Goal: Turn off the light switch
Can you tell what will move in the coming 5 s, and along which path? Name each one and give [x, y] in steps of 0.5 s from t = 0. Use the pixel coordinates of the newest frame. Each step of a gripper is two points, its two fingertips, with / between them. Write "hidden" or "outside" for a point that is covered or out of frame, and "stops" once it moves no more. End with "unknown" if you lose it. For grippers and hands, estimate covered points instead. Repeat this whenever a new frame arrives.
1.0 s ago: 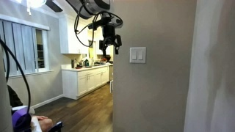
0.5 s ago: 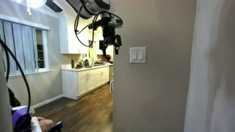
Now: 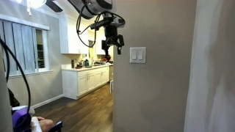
black robot gripper: [107, 56]/[119, 54] [119, 57]/[132, 55] [125, 58]/[134, 57] [130, 59]/[134, 59] [133, 60]/[134, 59] [133, 59]/[134, 59] [133, 59]/[134, 59] [134, 59]/[135, 59] [134, 60]/[136, 59] [135, 60]/[136, 60] [134, 62]/[136, 62]

